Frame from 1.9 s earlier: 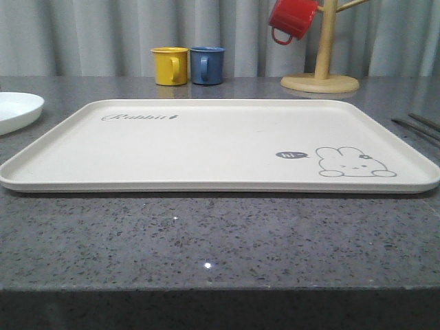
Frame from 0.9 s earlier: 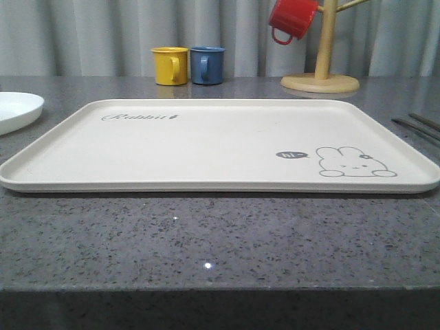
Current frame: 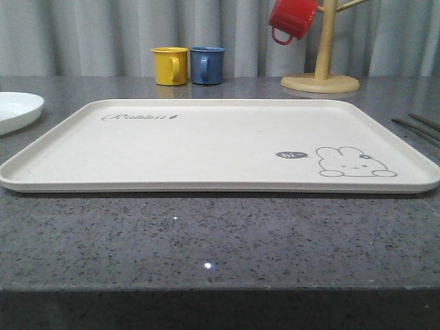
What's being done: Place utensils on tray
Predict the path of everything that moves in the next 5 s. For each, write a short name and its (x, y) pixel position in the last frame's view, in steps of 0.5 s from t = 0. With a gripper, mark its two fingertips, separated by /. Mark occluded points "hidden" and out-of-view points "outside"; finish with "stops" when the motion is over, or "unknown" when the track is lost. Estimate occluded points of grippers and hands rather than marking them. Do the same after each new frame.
white plate: (18, 111) (18, 111) (18, 111) (18, 111) (18, 111) (18, 111) (21, 112) (47, 111) (106, 107) (138, 136) (144, 143)
robot's left gripper: outside outside outside outside outside outside outside outside (53, 66)/(54, 66) (98, 109)/(99, 108) (88, 84)/(106, 81)

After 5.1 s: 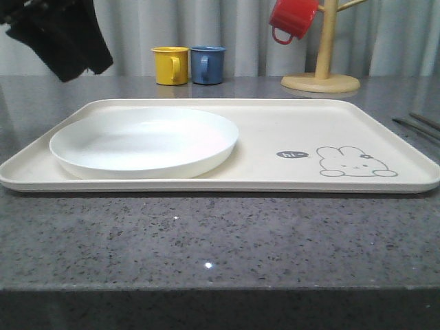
metal fork: (417, 129) (417, 129) (417, 129) (417, 129) (417, 129) (417, 129) (417, 128) (416, 118) (350, 122) (293, 139) (281, 150)
robot's left gripper: (89, 66)/(106, 63) (16, 5)/(37, 11) outside outside outside outside stops
robot's right gripper: outside outside outside outside outside outside outside outside (345, 85)/(352, 86) (286, 129)/(293, 130) (277, 128)/(305, 133)

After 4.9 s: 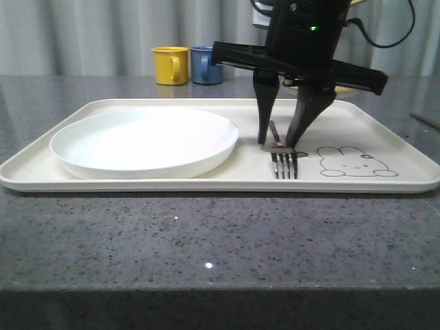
pair of metal chopsticks: (426, 122) (426, 122) (426, 122) (426, 122) (426, 122) (426, 122) (427, 121) (397, 122) (354, 137) (324, 149) (323, 149)
robot's right gripper: (273, 132)/(298, 137) (391, 46)/(427, 40) outside outside outside outside outside (434, 124)/outside (335, 132)/(349, 137) (322, 141)/(347, 149) (435, 87)/outside

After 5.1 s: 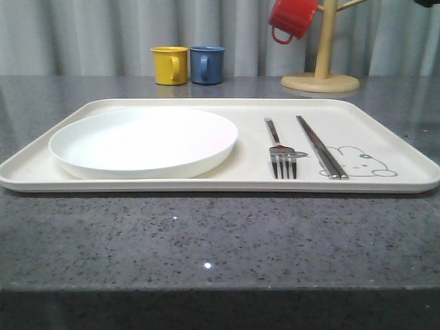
metal spoon: hidden hidden hidden hidden (415, 49) (389, 99) (369, 143) (366, 150) stops
robot's right gripper: outside outside outside outside outside (378, 87)/(385, 88) (362, 138)/(369, 139) (349, 133)/(376, 138) (410, 30)/outside outside outside

